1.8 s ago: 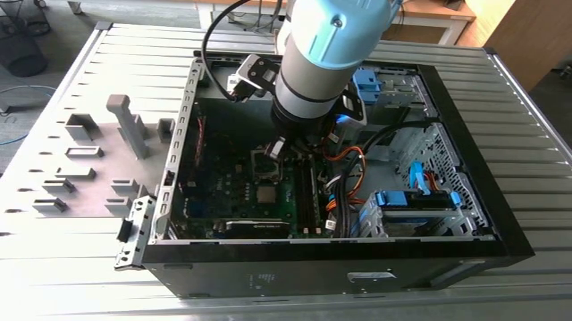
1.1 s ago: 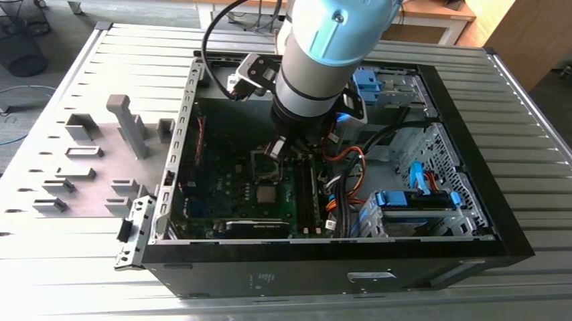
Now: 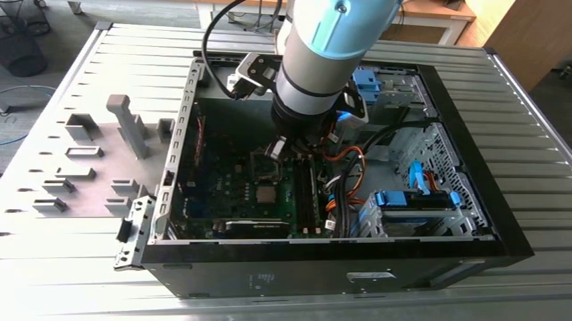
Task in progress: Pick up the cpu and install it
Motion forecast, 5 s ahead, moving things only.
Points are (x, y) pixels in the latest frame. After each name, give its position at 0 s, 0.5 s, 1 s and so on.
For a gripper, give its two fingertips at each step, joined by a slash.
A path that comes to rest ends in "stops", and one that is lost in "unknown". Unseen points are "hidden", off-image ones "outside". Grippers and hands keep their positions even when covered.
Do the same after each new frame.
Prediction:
gripper: (284, 150)/(284, 150) (284, 151)/(284, 152) (284, 152)/(284, 153) (284, 153)/(284, 153) (284, 154)/(284, 154) (285, 155)/(285, 155) (285, 157)/(285, 157) (286, 158)/(286, 158) (286, 160)/(286, 160) stops

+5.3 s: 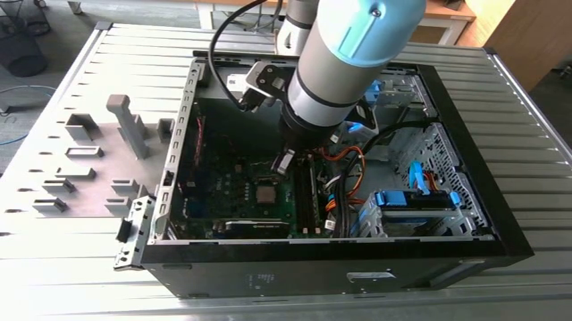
metal CPU socket retention frame: (265, 172) (265, 173) (265, 174) (265, 175) (265, 176) (265, 177) (265, 186) (265, 194) stops

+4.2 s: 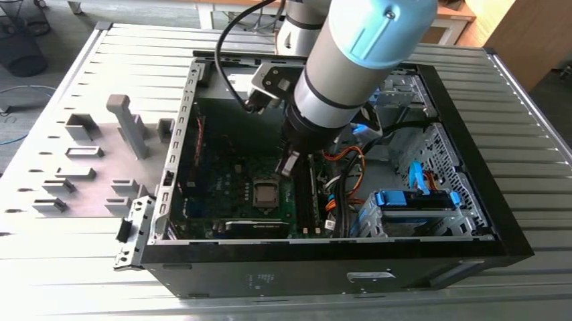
gripper: (289, 166)/(289, 166) (289, 164)/(289, 164) (289, 161)/(289, 161) (289, 160)/(289, 161) (287, 163)/(287, 163) (285, 167)/(285, 167) (284, 172)/(284, 172) (283, 177)/(283, 177) stops

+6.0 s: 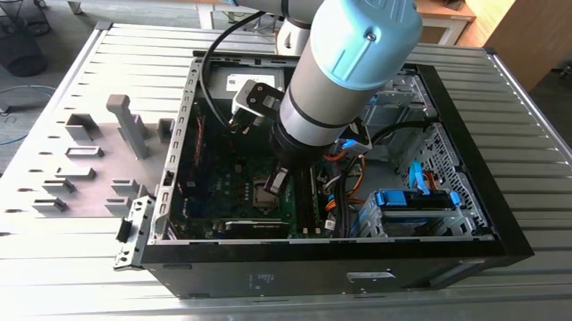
gripper: (280, 179)/(279, 180) (280, 179)/(279, 179) (280, 177)/(280, 178) (280, 174)/(280, 174) (281, 170)/(281, 171) (282, 166)/(282, 167) stops

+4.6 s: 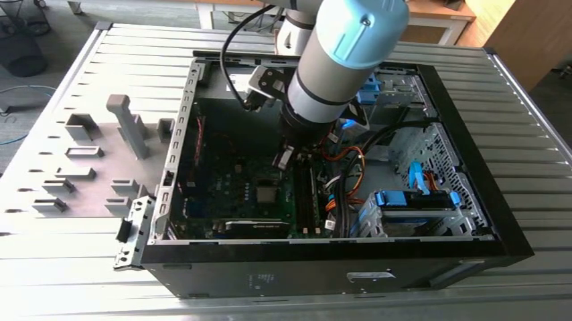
gripper: (285, 161)/(285, 162) (285, 164)/(285, 164) (285, 168)/(284, 168) (284, 171)/(284, 171) (284, 171)/(284, 171) (289, 171)/(288, 171) (294, 170)/(294, 171) (295, 170)/(295, 170) stops

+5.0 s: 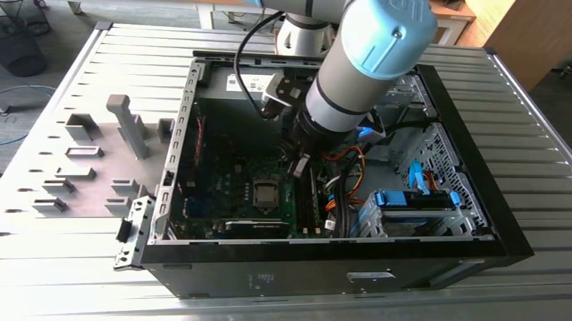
gripper: (297, 167)/(297, 167) (297, 162)/(297, 163) (297, 162)/(297, 162) (296, 161)/(296, 161) (297, 157)/(297, 157) (297, 156)/(297, 156) (297, 153)/(297, 153) (297, 152)/(297, 152) (294, 152)/(293, 152) stops

